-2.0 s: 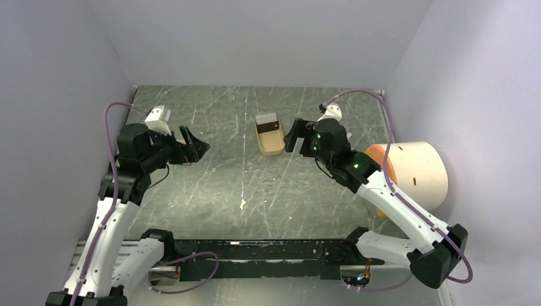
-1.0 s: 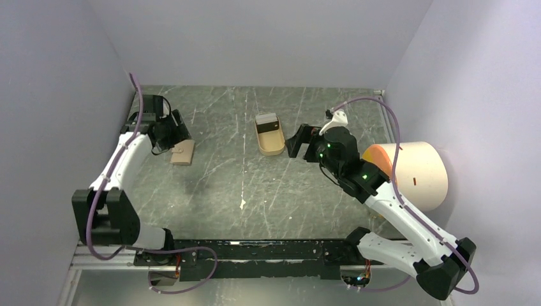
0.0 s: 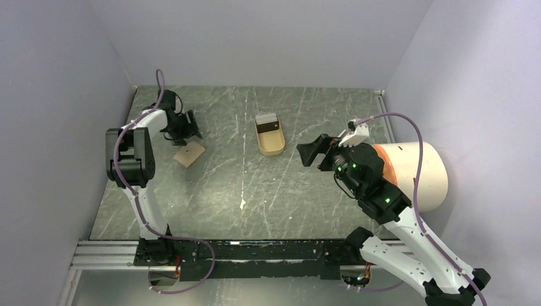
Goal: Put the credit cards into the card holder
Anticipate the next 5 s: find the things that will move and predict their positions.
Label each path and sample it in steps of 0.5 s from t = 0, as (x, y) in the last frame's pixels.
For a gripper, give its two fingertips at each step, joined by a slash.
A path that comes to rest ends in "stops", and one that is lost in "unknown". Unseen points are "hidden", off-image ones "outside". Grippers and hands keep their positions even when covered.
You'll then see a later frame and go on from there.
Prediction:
tan card holder wallet: (189, 154) (201, 163) (201, 163) (201, 163) (204, 160) (208, 159) (223, 169) (243, 188) (245, 192) stops
robot's left gripper: (190, 145)/(204, 138) (217, 147)/(230, 141) (192, 158)/(198, 150) (186, 167)/(189, 161) (190, 168)/(193, 162) (195, 160)/(196, 159) (214, 165)/(214, 165) (233, 185)/(235, 184) (215, 173)/(231, 164) (174, 158)/(193, 146) (178, 166)/(195, 155)
robot's right gripper: (299, 144)/(322, 146) (299, 145)/(322, 147) (295, 145)/(318, 147) (295, 145)/(318, 147) (293, 144)/(316, 146) (292, 145)/(314, 147) (280, 152)/(298, 153) (257, 173)/(268, 173) (241, 180)/(248, 180) (242, 186)/(248, 185) (247, 187)/(248, 186)

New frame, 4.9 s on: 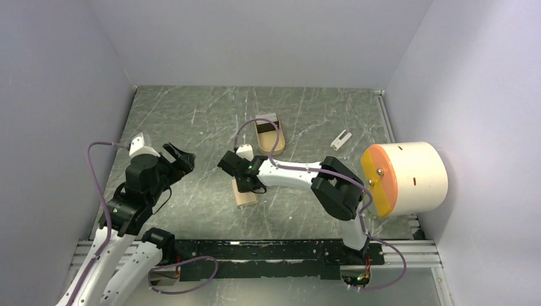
tan card holder wallet: (245, 192) (246, 192) (250, 190) (253, 188) (256, 188) (260, 188) stops
robot's left gripper: (175, 166)/(193, 154) (202, 179)/(213, 172) (223, 194)/(234, 186) (226, 194)/(237, 187) (229, 195)/(240, 188) (234, 195)/(243, 189) (238, 195)/(248, 188) (246, 192)/(253, 188) (252, 187)/(252, 187) (248, 184)/(248, 183) (246, 188)/(246, 188)
robot's right gripper: (246, 187)/(249, 187) (251, 183)/(251, 183) (252, 176)/(252, 176) (257, 173)/(257, 173) (280, 173)/(280, 173) (289, 181)/(289, 181) (294, 184)/(294, 184) (296, 187)/(296, 187) (294, 186)/(299, 187) (266, 174)/(282, 175) (247, 188)/(266, 188)

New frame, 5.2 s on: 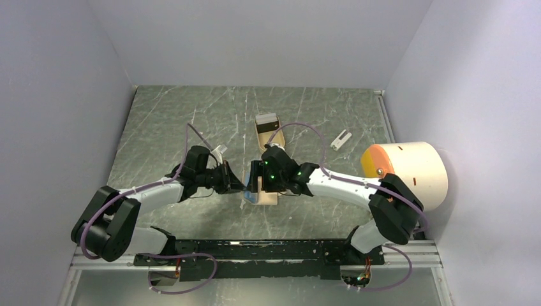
tan card holder wallet: (261, 189) (260, 190) (260, 191) (259, 192) (259, 193) (257, 194) (256, 194) (257, 194) (253, 193) (249, 192) (246, 191)
robot's left gripper: (246, 189)/(246, 189) (245, 190)/(246, 190) (242, 193)/(245, 191) (243, 190)/(245, 189) (244, 190)/(244, 190) (241, 193)/(241, 192) (241, 193)/(247, 190) (244, 192)/(245, 192) (242, 193)/(243, 193) (232, 182)/(233, 181) (233, 185)/(234, 185)
robot's right gripper: (248, 188)/(266, 188) (254, 189)/(273, 188) (272, 193)/(288, 192) (268, 186)/(283, 186) (255, 181)/(257, 181) (268, 194)/(270, 194) (266, 195)/(269, 194) (257, 171)/(268, 170) (261, 134)/(276, 129) (268, 127)/(279, 117) (268, 135)/(272, 121)

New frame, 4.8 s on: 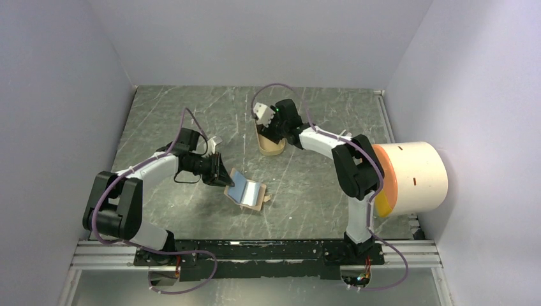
beige oval tray: (270, 135) (270, 135) (270, 135) (270, 135) (270, 135) (270, 134) (270, 133) (270, 129) (269, 126) (268, 121) (268, 120)
robot's right gripper: (269, 134)/(276, 121) (265, 133)/(268, 119) (266, 129)/(268, 115) (267, 131)/(268, 117) (268, 126)/(269, 116) (269, 125)/(270, 118) (270, 123)/(270, 118) (270, 121)/(271, 120) (270, 119)/(270, 118) (271, 109)/(271, 109) (271, 112)/(271, 110)

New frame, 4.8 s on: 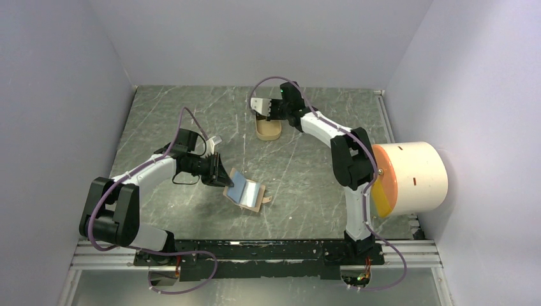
beige oval tray: (268, 120) (268, 120) (267, 119) (267, 119) (268, 119) (269, 128) (270, 140) (272, 148) stops
black credit card: hidden (267, 123) (267, 123) (267, 123) hidden hidden hidden hidden hidden (272, 151) (273, 149)
robot's right gripper: (271, 109)/(271, 108) (271, 114)/(271, 112) (269, 110)/(269, 110) (269, 120)/(269, 120) (270, 127)/(270, 127) (273, 134)/(273, 133) (274, 147)/(274, 147) (274, 164)/(274, 164) (275, 153)/(275, 152) (274, 144)/(274, 141) (275, 147)/(277, 136)

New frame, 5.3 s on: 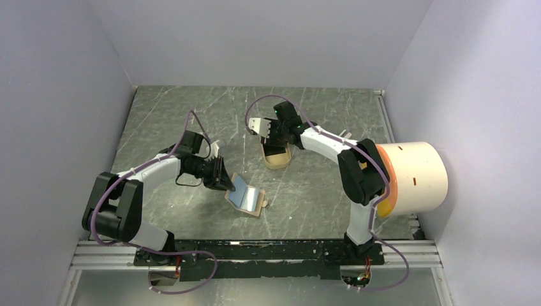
beige oval tray: (275, 148) (275, 148) (275, 147) (274, 144) (273, 142) (273, 139) stops
black credit card: (274, 148) (274, 148) (274, 147) (273, 144) (271, 141) (271, 136) (269, 135) (258, 157) (257, 181) (256, 189) (255, 189)
robot's left gripper: (234, 190)/(235, 189) (234, 190)/(235, 189) (234, 190)/(235, 189) (234, 190)/(235, 189) (234, 190)/(235, 189) (234, 190)/(235, 189) (236, 188)/(236, 188) (240, 188)/(241, 187) (232, 195)/(236, 192) (232, 199)/(233, 199) (233, 202)/(234, 202)
robot's right gripper: (273, 140)/(275, 130) (270, 141)/(271, 128) (268, 139)/(269, 126) (268, 135)/(268, 126) (270, 129)/(270, 124) (272, 126)/(272, 126) (265, 124)/(265, 124) (257, 145)/(257, 145) (259, 182)/(259, 182) (258, 187)/(259, 187) (256, 183)/(256, 183)

